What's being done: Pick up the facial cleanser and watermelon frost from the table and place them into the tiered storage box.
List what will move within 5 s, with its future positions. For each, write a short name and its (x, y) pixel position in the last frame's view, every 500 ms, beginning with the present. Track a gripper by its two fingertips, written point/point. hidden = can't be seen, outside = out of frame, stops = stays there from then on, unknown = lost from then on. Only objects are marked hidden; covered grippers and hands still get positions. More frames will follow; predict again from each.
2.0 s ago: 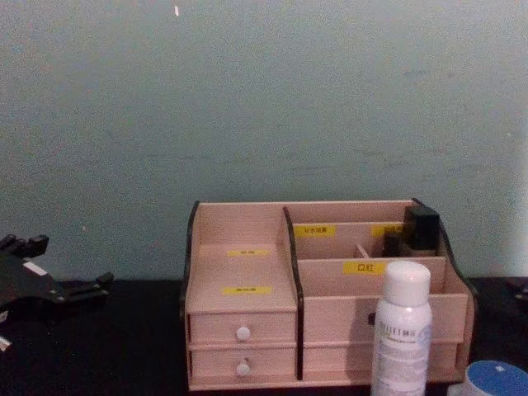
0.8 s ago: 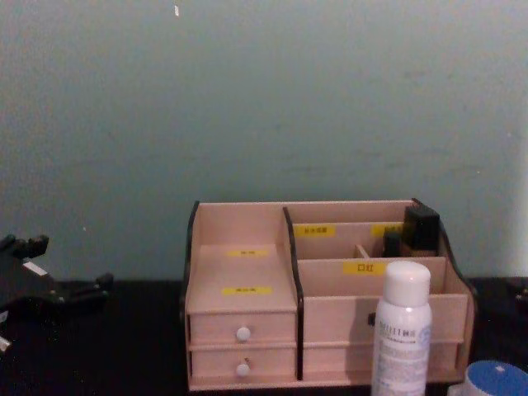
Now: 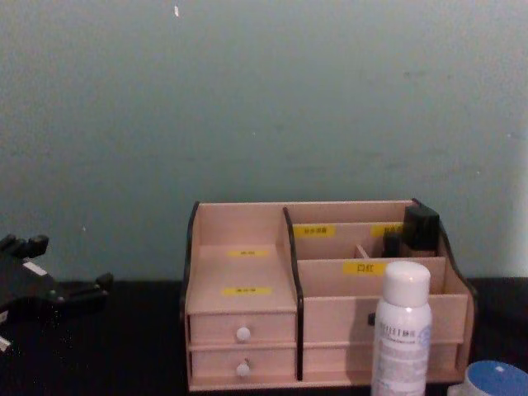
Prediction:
robot's right gripper: outside (507, 324)/outside (439, 348)/(488, 297) (416, 366)/(464, 319) (400, 362)/(448, 319) (384, 351)/(433, 312) (374, 339)/(423, 304) (367, 341)/(416, 308) (367, 341)/(416, 311) (368, 342)/(417, 312) (374, 336)/(408, 315)

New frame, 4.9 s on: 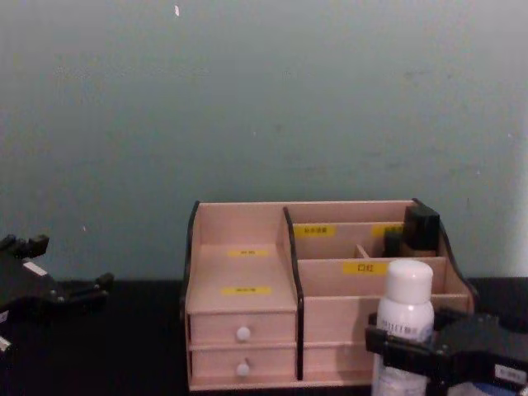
white spray bottle: (403, 351) (404, 328) (406, 305) (407, 240) (403, 184) (383, 171) (359, 174) (348, 182) (344, 192) (341, 200) (339, 213)
robot's right gripper: (372, 338)/(411, 314) (377, 334)/(406, 316) (374, 318)/(403, 299) (379, 223)/(409, 210) (379, 169)/(410, 157) (359, 161)/(388, 151) (335, 166)/(363, 155) (322, 176)/(350, 165) (320, 184)/(348, 173) (317, 193)/(345, 182) (316, 206)/(343, 194)

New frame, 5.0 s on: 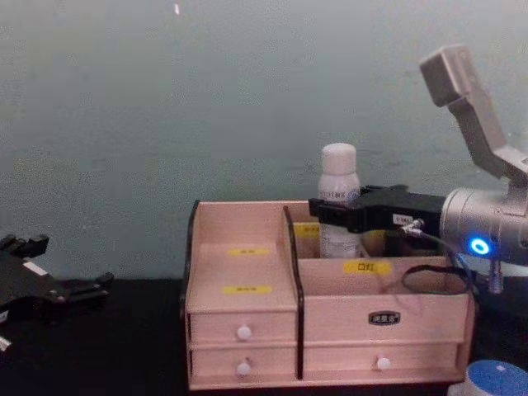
white spray bottle: (339, 213) (340, 220) (340, 226) (338, 233) stops
robot's right gripper: (316, 206)/(343, 194) (317, 213)/(344, 201) (317, 220)/(343, 208) (316, 220)/(344, 207) (309, 224)/(353, 204) (316, 216)/(362, 195) (345, 193)/(394, 169) (424, 243)/(475, 214) (474, 323)/(524, 288) (492, 374)/outside outside

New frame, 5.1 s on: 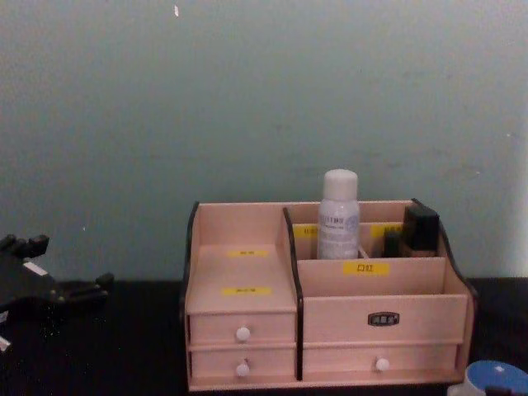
robot's right gripper: outside outside outside outside outside outside outside outside/(526, 372) outside/(522, 374) outside/(521, 373) (466, 369)/(499, 344)

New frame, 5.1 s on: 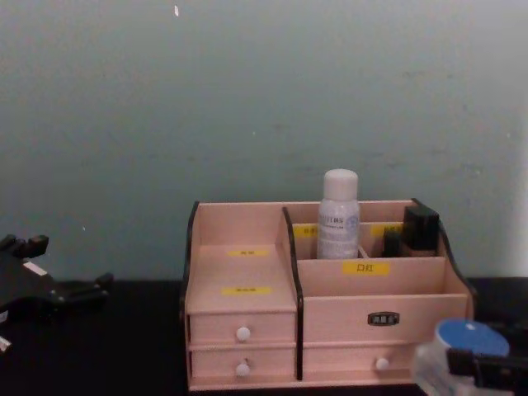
clear jar with blue lid: (464, 370) (405, 323) (345, 284) (297, 268) (259, 257) (253, 259) stops
robot's right gripper: (459, 362)/(491, 337) (393, 313)/(423, 288) (331, 274)/(360, 250) (274, 252)/(304, 232) (245, 244)/(276, 226) (239, 247)/(270, 229) (236, 250)/(266, 233) (236, 251)/(267, 234) (232, 255)/(274, 232) (234, 244)/(278, 220) (286, 194)/(332, 175)

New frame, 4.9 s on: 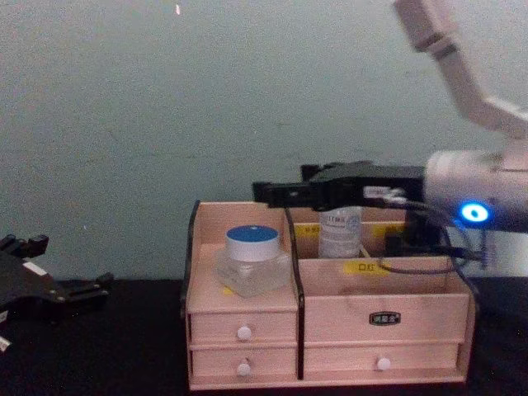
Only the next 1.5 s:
robot's right gripper: (263, 192)/(309, 173) (401, 251)/(443, 225) outside outside

